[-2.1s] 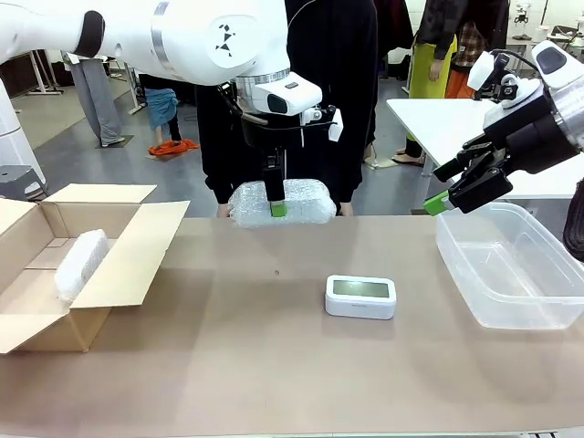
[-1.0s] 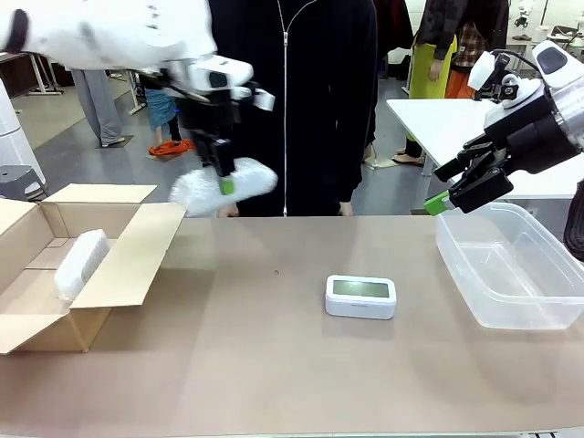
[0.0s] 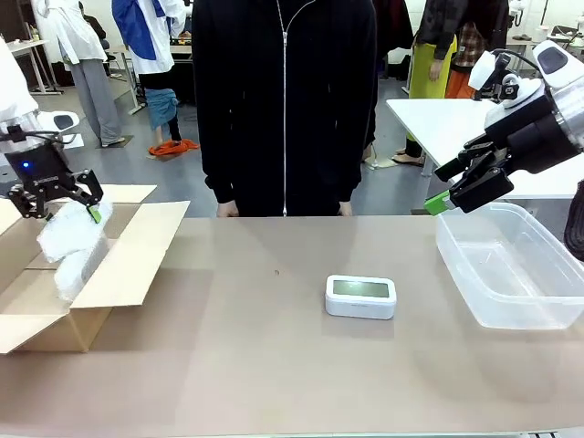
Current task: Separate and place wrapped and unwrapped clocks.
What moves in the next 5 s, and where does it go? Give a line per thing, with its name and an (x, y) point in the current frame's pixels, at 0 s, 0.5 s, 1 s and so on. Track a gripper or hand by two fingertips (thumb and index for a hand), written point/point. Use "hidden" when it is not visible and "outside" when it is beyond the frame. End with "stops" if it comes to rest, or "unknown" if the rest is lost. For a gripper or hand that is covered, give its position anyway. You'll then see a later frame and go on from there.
bubble-wrapped clock: (76, 228) (73, 236) (72, 241) stops
robot's left gripper: (100, 221)/(64, 229) (98, 230)/(61, 238) (97, 230)/(54, 238) (95, 224)/(52, 231) (74, 187)/(24, 195) (56, 171)/(1, 175) stops

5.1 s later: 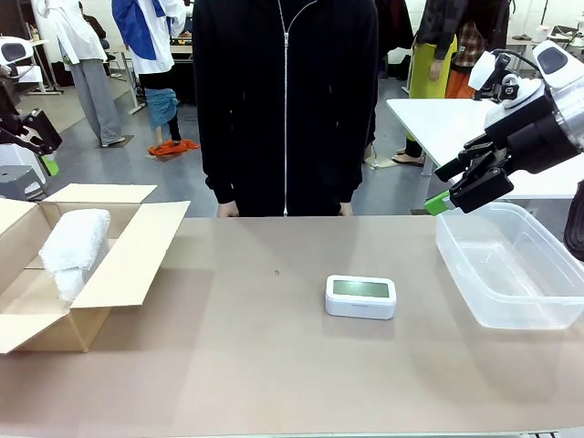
hand on the right: (339, 224)/(344, 236) (339, 224)/(344, 236) (339, 224)/(344, 236) (339, 224)/(344, 236) (339, 224)/(344, 236) (342, 208)/(349, 221) (351, 148)/(366, 164) (318, 174)/(346, 195) (312, 175)/(341, 200) (320, 177)/(347, 203) (324, 177)/(350, 204)
robot's left gripper: (57, 173)/(3, 177) (132, 167)/(95, 164) (184, 194)/(171, 184) (186, 199)/(179, 183) (196, 197)/(188, 175) stops
robot's right gripper: (441, 178)/(431, 208) (441, 179)/(431, 208) (441, 179)/(431, 208) (441, 179)/(431, 208) (441, 179)/(431, 208) (441, 179)/(431, 208) (441, 179)/(431, 208) (441, 179)/(431, 208) (441, 179)/(431, 208) (441, 179)/(431, 208) (418, 192)/(406, 224)

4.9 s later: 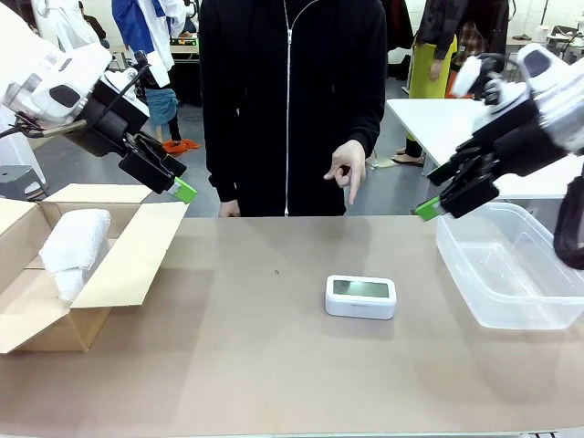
hand on the right: (325, 177)/(351, 203) (321, 178)/(346, 204) (321, 177)/(348, 203) (323, 176)/(349, 203) (323, 177)/(350, 203) (322, 177)/(350, 203) (322, 176)/(350, 203) (322, 176)/(350, 203) (322, 177)/(351, 203) (328, 145)/(346, 165) (340, 93)/(337, 102)
robot's right gripper: (433, 183)/(422, 214) (373, 239)/(368, 279) (360, 249)/(359, 289) (366, 261)/(368, 299) (364, 274)/(369, 309) (364, 270)/(369, 304) (364, 277)/(368, 309) (361, 281)/(366, 312) (361, 286)/(365, 314) (361, 294)/(363, 308) (362, 276)/(364, 301)

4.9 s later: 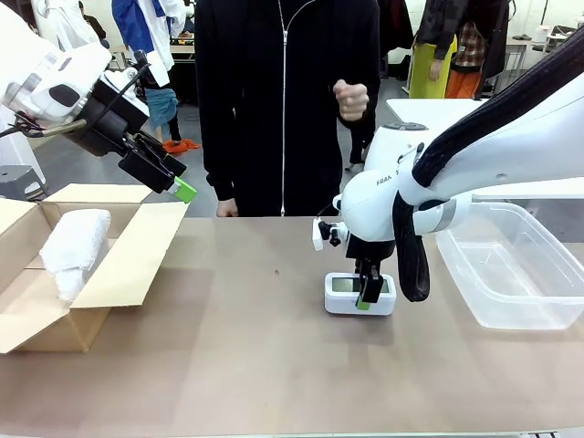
white digital clock: (360, 294) (368, 265) (376, 236) (381, 218) (381, 217) (382, 216) (385, 212) (416, 220) (455, 232) (493, 245) (500, 263)
hand on the right: (339, 82)/(336, 91) (340, 137)/(340, 147) (341, 191)/(344, 202) (341, 224)/(347, 236) stops
robot's right gripper: (361, 283)/(363, 307) (377, 236)/(379, 263) (383, 206)/(383, 237) (381, 205)/(382, 237) (382, 205)/(383, 236) (382, 205)/(383, 237) (383, 204)/(383, 235) (501, 171)/(481, 183) (501, 203)/(472, 201) (503, 237)/(473, 236) (518, 259)/(485, 257)

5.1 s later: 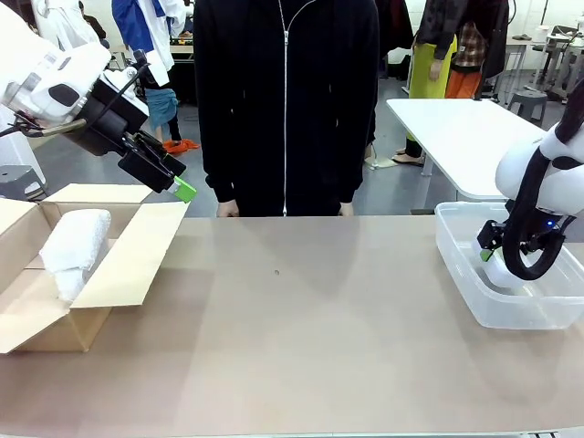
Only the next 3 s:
robot's right gripper: (521, 258)/(484, 256) (521, 258)/(482, 256) (531, 242)/(491, 241) (573, 201)/(526, 201) (571, 197)/(523, 199) stops

